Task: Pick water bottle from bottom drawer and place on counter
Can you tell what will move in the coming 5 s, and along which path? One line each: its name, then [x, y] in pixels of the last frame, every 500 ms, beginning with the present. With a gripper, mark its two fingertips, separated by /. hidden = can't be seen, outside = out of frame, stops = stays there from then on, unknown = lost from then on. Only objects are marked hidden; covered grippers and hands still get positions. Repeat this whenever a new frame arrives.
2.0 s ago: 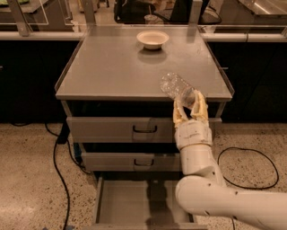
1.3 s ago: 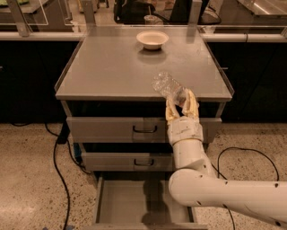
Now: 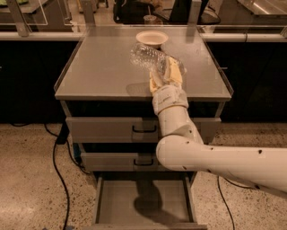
clear plastic water bottle: [156, 60] [155, 69] [157, 77] [159, 77] [161, 78] [160, 78] [161, 82] [163, 86] [164, 86] stops
robot gripper: [153, 69]/[169, 57] [151, 77]/[166, 65] [153, 84]/[167, 72] [155, 84]/[169, 72] [157, 84]/[171, 73] [156, 84]/[171, 73] [153, 90]/[178, 70] [150, 96]/[186, 68] [150, 96]/[186, 67] [147, 92]/[188, 64] [144, 89]/[186, 60]

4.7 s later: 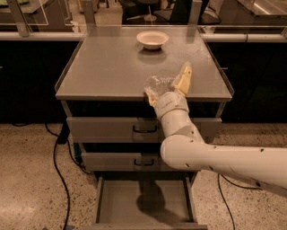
clear plastic water bottle: [165, 85] [165, 84] [164, 82] [162, 77] [160, 76] [161, 76] [162, 73] [161, 65] [159, 59] [158, 60] [157, 60]
robot gripper: [146, 90]/[188, 62] [142, 88]/[185, 59] [143, 87]/[178, 60] [149, 81]/[170, 63] [150, 80]/[165, 66] [151, 79]/[166, 65] [153, 76]/[168, 63] [152, 70]/[166, 56] [151, 64]/[165, 50] [149, 65]/[163, 50] [148, 66]/[162, 51]

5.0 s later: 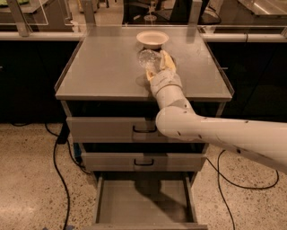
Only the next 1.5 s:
clear plastic water bottle: [157, 60] [128, 54] [120, 52] [121, 53]
robot gripper: [148, 66]/[162, 51] [140, 76]/[176, 47] [137, 80]/[180, 45] [137, 80]/[180, 45]

